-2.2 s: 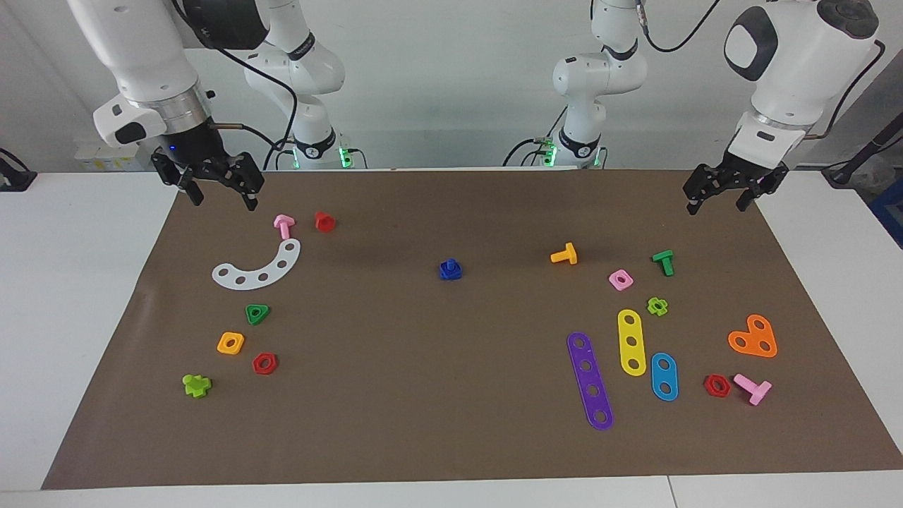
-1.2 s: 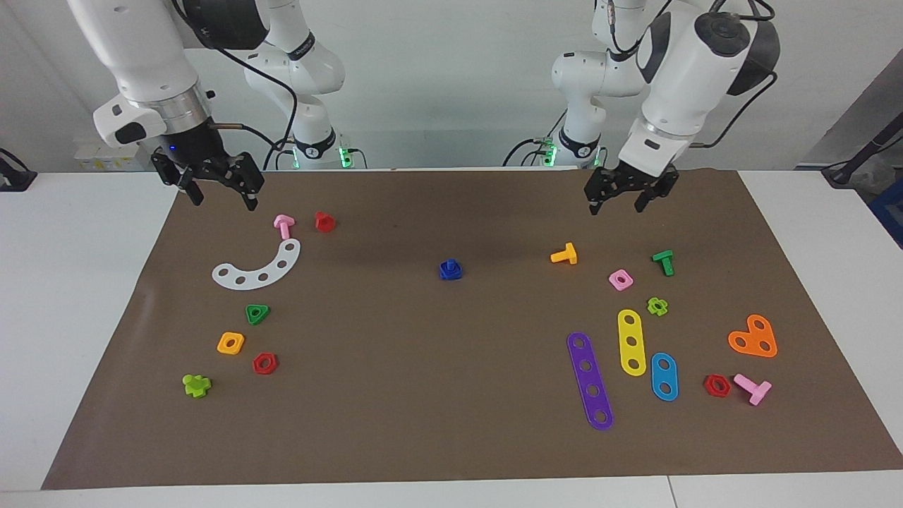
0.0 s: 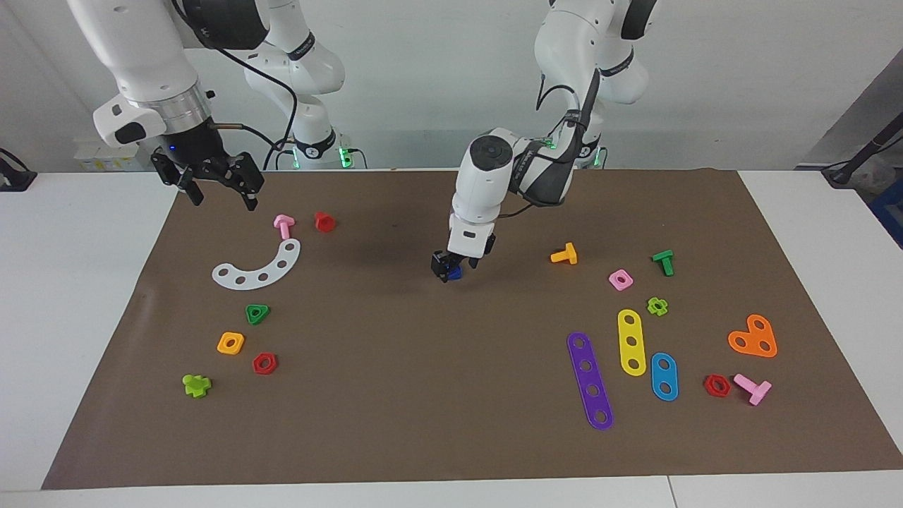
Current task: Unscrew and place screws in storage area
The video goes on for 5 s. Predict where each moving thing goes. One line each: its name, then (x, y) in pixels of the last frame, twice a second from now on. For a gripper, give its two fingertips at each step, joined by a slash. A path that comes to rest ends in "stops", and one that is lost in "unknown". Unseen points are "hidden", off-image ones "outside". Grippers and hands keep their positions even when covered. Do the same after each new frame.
blue square nut: (450, 270) (450, 270) (450, 270) (450, 270) (468, 272) (515, 279) (600, 294) (590, 293) stops
robot's left gripper: (443, 280)/(470, 266) (443, 284)/(466, 272) (440, 275)/(460, 266) (443, 274)/(458, 267) (443, 266)/(459, 258) (516, 279)/(534, 273) (592, 294)/(611, 295) (578, 288)/(608, 290) (633, 268)/(671, 268) (690, 228)/(731, 227) (680, 190)/(724, 189)
robot's right gripper: (200, 201)/(251, 206) (200, 201)/(251, 206) (200, 201)/(251, 206) (200, 201)/(251, 206) (199, 201)/(249, 207) (203, 202)/(253, 206) (274, 218)/(320, 221) (373, 239)/(414, 241) (414, 263)/(451, 264) (430, 268)/(462, 267) (437, 270)/(463, 269)

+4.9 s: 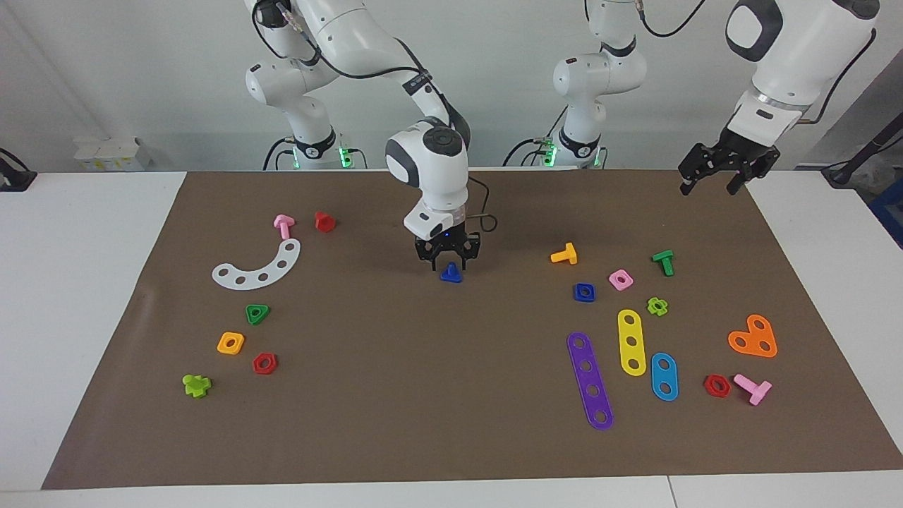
blue triangular-head screw: (451, 272) (451, 272) (451, 273) (444, 277) (388, 290) (324, 306) (303, 305) stops
robot's left gripper: (688, 191)/(732, 190) (678, 190)/(724, 189) (679, 194)/(727, 192) (677, 194)/(725, 192) (675, 193)/(722, 192) (668, 191)/(715, 190) stops
robot's right gripper: (435, 269)/(463, 268) (441, 276)/(463, 275) (446, 277)/(458, 276) (444, 278)/(452, 278) (382, 290)/(390, 292) (317, 306)/(325, 307) (289, 307)/(297, 308) (289, 304)/(301, 306) (264, 293)/(305, 297) (220, 237)/(267, 243) (189, 200)/(239, 208)

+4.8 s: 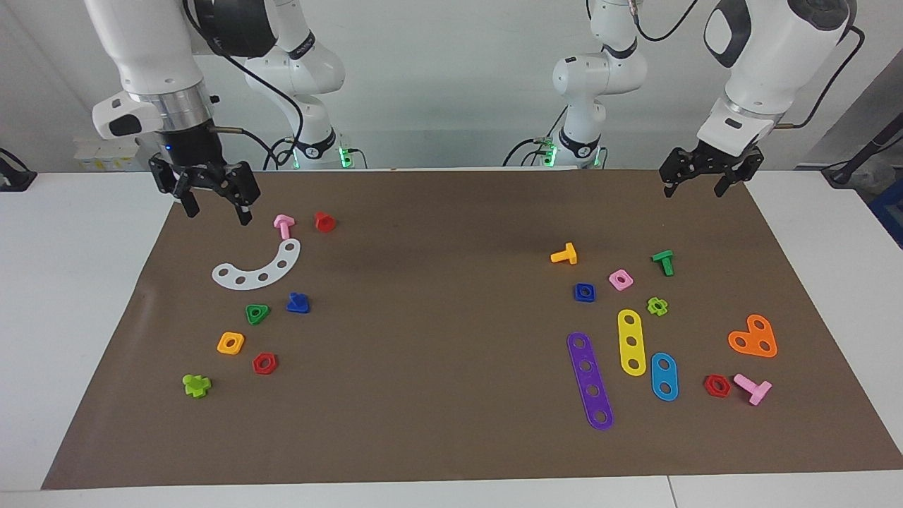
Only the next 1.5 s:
robot's right gripper: (194, 212)/(243, 220) (199, 191)/(248, 199) (205, 190)/(254, 197) (206, 191)/(256, 197)

